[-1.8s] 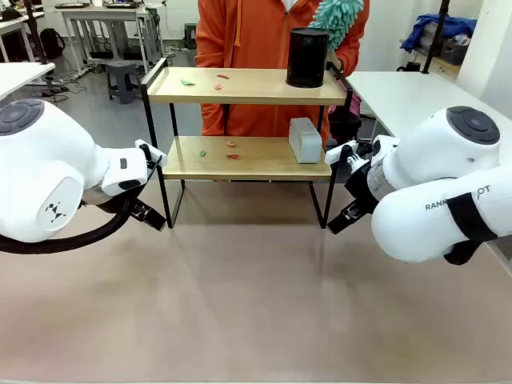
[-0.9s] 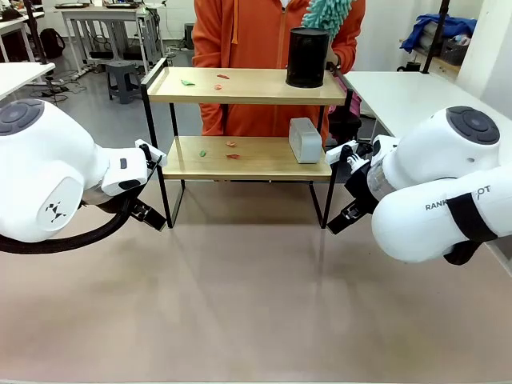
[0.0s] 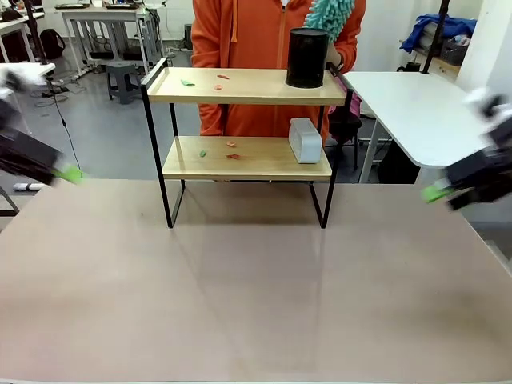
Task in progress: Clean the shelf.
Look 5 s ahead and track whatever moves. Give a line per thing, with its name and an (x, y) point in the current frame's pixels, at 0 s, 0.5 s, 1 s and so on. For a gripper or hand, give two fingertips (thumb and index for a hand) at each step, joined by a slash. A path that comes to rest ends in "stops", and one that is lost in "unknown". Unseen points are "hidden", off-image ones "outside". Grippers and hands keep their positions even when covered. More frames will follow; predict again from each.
turquoise microfiber duster: (332, 10) (360, 26) (385, 44) (397, 79) (410, 113) (408, 112) (405, 111) (401, 112) (398, 114) stops
human hand with wristwatch: (325, 45)/(317, 52) (333, 55)/(327, 62) (341, 66)/(337, 75) (351, 84)/(351, 97) (362, 102)/(364, 118) (360, 102)/(363, 118) (357, 102)/(361, 118) stops
robot's left gripper: (64, 173)/(42, 177) outside outside outside outside stops
robot's right gripper: (463, 206)/(441, 192) outside outside outside outside outside outside (457, 142)/(461, 101) (422, 142)/(424, 100) (421, 142)/(421, 102) (407, 130)/(406, 122)

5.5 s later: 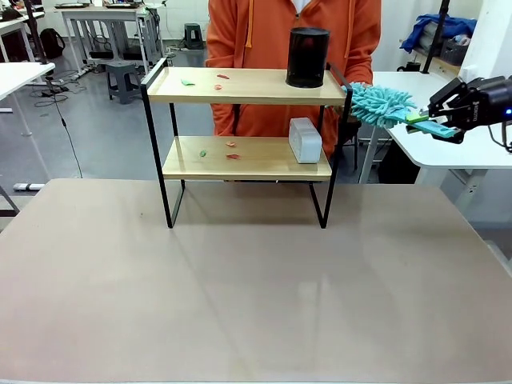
turquoise microfiber duster: (394, 110) (414, 109) (451, 130) (498, 181) (500, 182) (500, 182) (498, 182) (486, 187) (438, 216) (381, 193) (368, 189)
white digital clock: (305, 141) (305, 141) (305, 141) (305, 141) (305, 141) (301, 139) (293, 71) (286, 16) (286, 14) (291, 10) (310, 6)
human hand with wristwatch: (354, 102)/(358, 117) (352, 147)/(356, 159) (350, 174)/(354, 184) outside (285, 126)/(309, 122) (286, 130)/(314, 128) (278, 65)/(305, 68) (272, 14)/(298, 20) (271, 17)/(298, 15) (274, 12)/(301, 8) (292, 4)/(320, 3)
robot's right gripper: (407, 130)/(406, 122) (408, 133)/(407, 128) outside outside outside outside outside outside outside (424, 230)/(421, 229) (420, 230)/(417, 230)

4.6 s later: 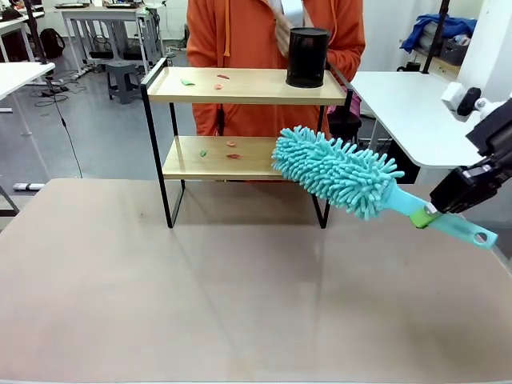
turquoise microfiber duster: (369, 186) (367, 190) (337, 169) (320, 156) (304, 154) (276, 157) (251, 159) (245, 173) (270, 196) (369, 174) (472, 148)
white digital clock: (292, 10) (314, 6) (321, 8) (322, 10) (319, 9) (316, 7) (313, 6) stops
small green paper scrap: (202, 153) (202, 153) (202, 153) (202, 153) (202, 153) (202, 153) (202, 153) hidden (202, 249) stops
orange paper scrap: (230, 144) (230, 144) (230, 144) (230, 144) (230, 144) (228, 144) (211, 147) (186, 168) (194, 232) (197, 246) (197, 246)
red paper scrap: (233, 156) (233, 156) (233, 156) (233, 156) (233, 156) (231, 156) (219, 157) (203, 192) (195, 243) (194, 254) (194, 254)
human hand with wristwatch: (275, 11)/(302, 6) (297, 2)/(325, 2) (304, 5)/(331, 3) (305, 5)/(333, 3) (303, 3)/(331, 2) (300, 1)/(328, 1) (296, 1)/(325, 1) stops
robot's right gripper: (418, 225)/(415, 224) (415, 225)/(412, 225) (365, 207)/(361, 207) (347, 188)/(342, 187) (320, 187)/(315, 186) (293, 189)/(288, 189) (271, 192)/(266, 191) (283, 204)/(279, 204) (337, 224)/(336, 224) (430, 233)/(434, 232) outside

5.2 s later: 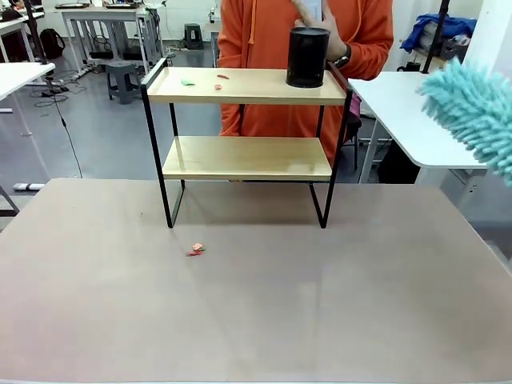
turquoise microfiber duster: (509, 140) (510, 176) (509, 159) (509, 158) (508, 152) (507, 143) (484, 124) (374, 64) (392, 68) (345, 66) (302, 64)
white digital clock: (311, 6) (310, 9) (287, 88) (287, 134) stops
black mesh pen holder: (307, 58) (307, 58) (307, 58) (307, 58) (301, 44) (291, 21) (282, 3) (274, 2) (274, 0) (288, 1) (308, 1)
human hand with wristwatch: (294, 1)/(323, 1) (293, 2)/(321, 4) (282, 86)/(296, 84) (292, 102)/(301, 110) (295, 73)/(300, 77) (288, 35)/(283, 38) (280, 4)/(267, 7) (272, 2)/(258, 8) (272, 1)/(259, 3) (285, 1)/(272, 1) (306, 1)/(294, 1)
robot's right gripper: outside outside outside outside outside outside outside (401, 113)/(398, 109) (413, 119)/(410, 116) (366, 96)/(361, 93) (322, 98)/(317, 96)

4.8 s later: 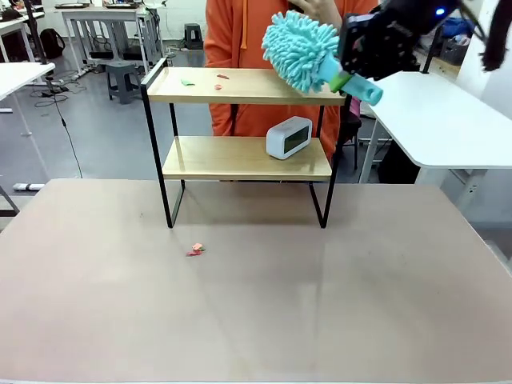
turquoise microfiber duster: (315, 61) (283, 70) (257, 76) (264, 82) (280, 88) (328, 52) (488, 96) (472, 187) (481, 182) (490, 176) (498, 164)
black mesh pen holder: (302, 1) (318, 1) (319, 1) (318, 1) (318, 1) hidden (315, 1) (314, 1) (309, 29) (304, 58) (304, 58)
large green paper scrap: (187, 82) (187, 82) (183, 84) (148, 202) (106, 350) stops
thin red paper scrap: (223, 77) (223, 77) (197, 84) (208, 150) (227, 230) stops
small pink paper scrap: (218, 86) (218, 86) (208, 91) (223, 149) (246, 219) stops
human hand with wristwatch: (300, 1)/(289, 1) (314, 2)/(302, 2) (316, 2)/(302, 3) (316, 1)/(302, 2) (315, 1)/(302, 2) (315, 1)/(302, 2) (313, 1)/(299, 2) (311, 1)/(298, 1) (320, 1)/(318, 9) (328, 2)/(339, 18) (322, 140)/(328, 152)
robot's right gripper: (337, 93)/(332, 90) (304, 97)/(299, 96) (290, 102)/(285, 100) (319, 114)/(317, 113) (365, 113)/(365, 110) (419, 97)/(421, 92) outside (498, 207)/(496, 201) outside/(510, 192) outside/(510, 193) outside

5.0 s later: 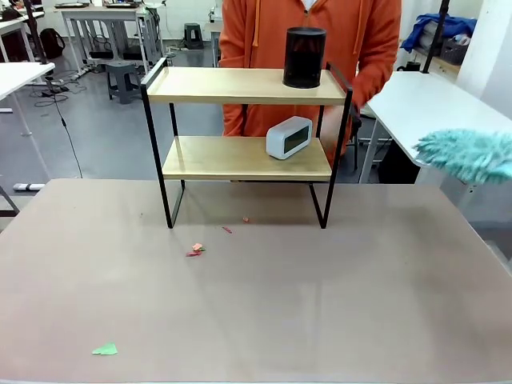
turquoise microfiber duster: (498, 164) (496, 16) (462, 56) (405, 133) (340, 215) (326, 228) (333, 221) (334, 225) (333, 228) (330, 236) (325, 242)
human hand with wristwatch: (322, 140)/(328, 152) (331, 166)/(338, 179) (330, 166)/(336, 179) outside (336, 168)/(342, 181) (340, 167)/(345, 181) (334, 164)/(339, 178) outside outside outside outside
robot's left gripper: outside outside/(9, 137) (53, 123)/(74, 166) (56, 111)/(85, 158) (101, 139)/(126, 186) (131, 192)/(152, 238) (148, 207)/(170, 255) (162, 211)/(185, 260) (183, 221)/(198, 255) (187, 254)/(193, 265) (186, 263)/(190, 271)
robot's right gripper: outside outside outside outside (462, 234)/(467, 227) (458, 229)/(463, 222) (466, 222)/(470, 215) (467, 228)/(471, 221) (468, 231)/(473, 224) (469, 233)/(474, 226) (463, 238)/(471, 225)

